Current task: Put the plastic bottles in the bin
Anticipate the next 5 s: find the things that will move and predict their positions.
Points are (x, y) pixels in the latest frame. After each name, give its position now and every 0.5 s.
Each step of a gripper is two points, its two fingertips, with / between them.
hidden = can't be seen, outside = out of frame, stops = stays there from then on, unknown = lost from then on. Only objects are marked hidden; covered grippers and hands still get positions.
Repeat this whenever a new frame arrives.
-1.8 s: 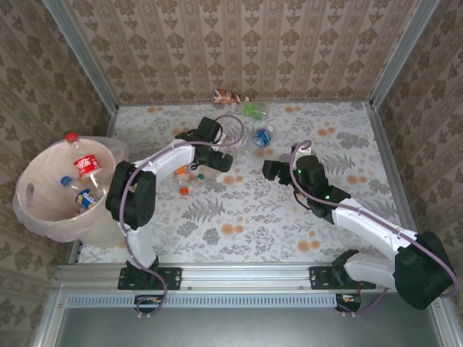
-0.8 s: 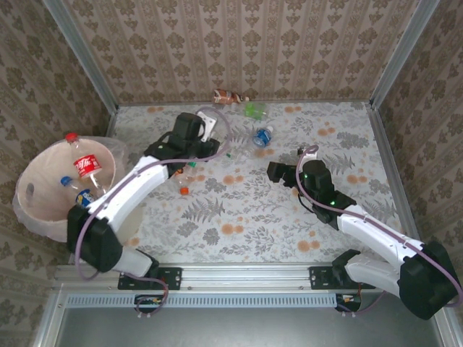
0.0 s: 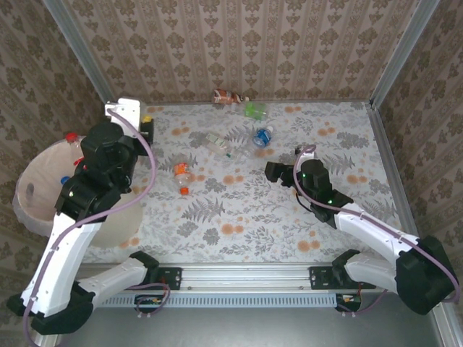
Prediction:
blue-label bottle with white cap: (263, 137) (263, 137) (263, 137) (263, 137) (263, 137) (263, 137) hidden hidden (270, 144) (268, 146) (261, 145)
robot's left gripper: (124, 115)/(145, 118) (60, 137)/(81, 131) (22, 185)/(40, 173) (21, 186)/(51, 163) (74, 143)/(108, 128) (138, 122)/(167, 118) (139, 127)/(168, 123) (138, 131)/(167, 128) (150, 133)/(176, 130) (204, 133)/(224, 135) (245, 139)/(262, 143)
robot's right gripper: (270, 163)/(292, 164) (267, 164)/(289, 165) (262, 160)/(284, 161) (262, 160)/(284, 160) (263, 156)/(285, 158) (263, 152)/(285, 158) (252, 138)/(272, 146) (252, 149)/(269, 155) (261, 160)/(274, 163) (263, 165)/(276, 164) (254, 163)/(265, 159)

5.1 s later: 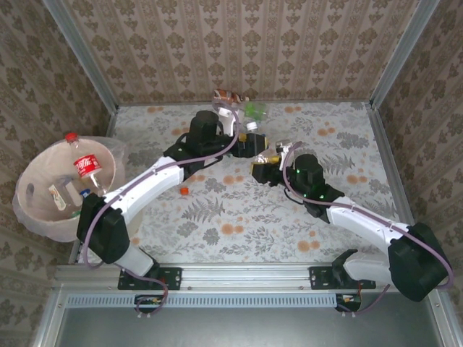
blue-label bottle with white cap: (259, 145) (256, 141) (237, 136) (184, 132) (130, 127) hidden hidden (87, 187) (89, 188) hidden (87, 187)
red-label cola bottle: (87, 165) (87, 165) (87, 165) hidden hidden (87, 165) (87, 165) (95, 161) stops
robot's left gripper: (249, 139)/(266, 142) (257, 142)/(268, 143) (238, 138)/(250, 138) (177, 122)/(194, 122) (116, 122)/(139, 120) (52, 151)/(75, 142) (35, 173)/(56, 162) (39, 169)/(72, 151) (68, 145)/(103, 133) (145, 115)/(178, 116) (183, 150)/(210, 149)
robot's right gripper: (252, 164)/(263, 160) (248, 162)/(259, 157) (248, 169)/(267, 156) (260, 160)/(284, 153) (260, 157)/(285, 151) (258, 157)/(283, 151) (258, 158)/(283, 153) (259, 159)/(284, 153) (260, 158)/(286, 154) (266, 156)/(292, 153) (275, 163)/(301, 161)

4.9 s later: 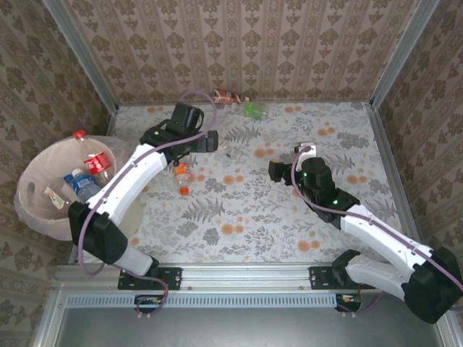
orange-label bottle with orange cap: (182, 174) (182, 174) (182, 174) (187, 169) (177, 143) (153, 128) hidden hidden hidden hidden (76, 207)
robot's left gripper: (183, 139)/(211, 140) (175, 165)/(199, 160) (179, 176)/(197, 171) (182, 169)/(194, 167) (172, 139)/(185, 138) (146, 122)/(161, 122) (72, 130)/(89, 126) (33, 171)/(64, 151) (50, 161)/(81, 141) (110, 130)/(141, 121) (156, 125)/(182, 122)
robot's right gripper: (274, 161)/(300, 159) (276, 163)/(302, 162) (277, 163)/(302, 162) (276, 164)/(301, 162) (260, 167)/(282, 158) (254, 168)/(275, 159) (251, 169)/(272, 159) (250, 169)/(271, 159) (250, 168)/(272, 158) (247, 168)/(269, 160) (232, 164)/(253, 157)

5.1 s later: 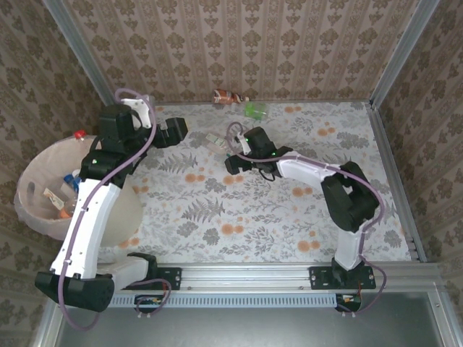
clear white-label bottle with green cap: (219, 145) (219, 145) (223, 147) (236, 152) (246, 158) (244, 158) (243, 158) (223, 151) (199, 143) (184, 137) hidden
robot's left gripper: (158, 126)/(183, 123) (154, 131)/(181, 128) (152, 135)/(178, 131) (156, 139)/(182, 135) (200, 150)/(220, 145) (231, 156)/(251, 154) (238, 156)/(249, 155) (229, 153)/(241, 153) (201, 138)/(214, 137) (146, 124)/(164, 123) (65, 141)/(87, 135)
robot's right gripper: (230, 164)/(250, 155) (226, 160)/(239, 150) (229, 161)/(237, 154) (240, 167)/(248, 162) (246, 178)/(254, 176) (238, 180)/(245, 178) (239, 183)/(246, 180) (234, 189)/(250, 177) (247, 175)/(268, 165) (253, 165)/(277, 159) (254, 161)/(278, 155)

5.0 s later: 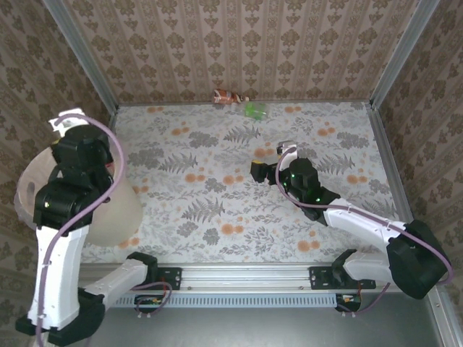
orange-label bottle with orange cap: hidden hidden hidden hidden (70, 215) (68, 213) (65, 209) (57, 207) (52, 206) hidden hidden
clear white-label bottle with green cap: hidden hidden (36, 188) (34, 192) (32, 196) (34, 192) (38, 185) (45, 176) (49, 170) stops
red-label cola bottle: (95, 161) (95, 161) (95, 161) (93, 165) (90, 169) stops
robot's left gripper: (67, 141)/(88, 134) (16, 178)/(35, 168) (20, 165)/(57, 153) (63, 140)/(98, 130) (43, 164)/(73, 146) (42, 170)/(66, 154) (59, 157)/(78, 143) (69, 151)/(87, 137) (67, 162)/(89, 145) (99, 140)/(125, 124) (177, 130)/(202, 125)
robot's right gripper: (254, 161)/(278, 155) (253, 155)/(277, 150) (251, 157)/(274, 151) (251, 158)/(275, 152) (253, 159)/(277, 152) (253, 161)/(276, 154) (251, 160)/(275, 153) (253, 163)/(277, 156) (253, 164)/(277, 156) (256, 157)/(280, 151) (260, 121)/(282, 122)

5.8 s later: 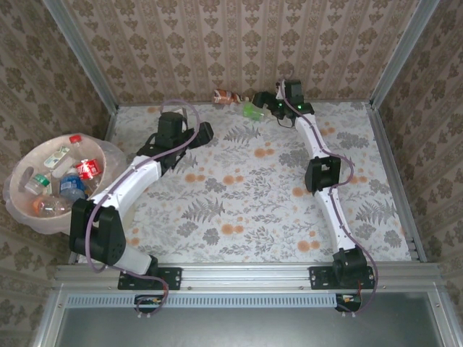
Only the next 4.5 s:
green-label bottle: (251, 111) (247, 111) (243, 111) (242, 111) (236, 109) (226, 111) (221, 120) (220, 122) (206, 119) (188, 114)
robot's left gripper: (184, 137)/(207, 129) (183, 141)/(205, 133) (180, 142)/(203, 134) (180, 146)/(202, 138) (182, 148)/(203, 140) (190, 141)/(208, 134) (203, 124)/(211, 113) (221, 128)/(225, 117) (221, 127)/(225, 121) (128, 111)/(145, 106)
robot's right gripper: (253, 101)/(268, 109) (236, 124)/(255, 126) (235, 129)/(254, 129) (238, 124)/(252, 126) (234, 127)/(247, 126) (233, 119)/(246, 117) (228, 140)/(239, 139) (224, 138)/(234, 136) (220, 145)/(233, 141) (240, 130)/(260, 121)

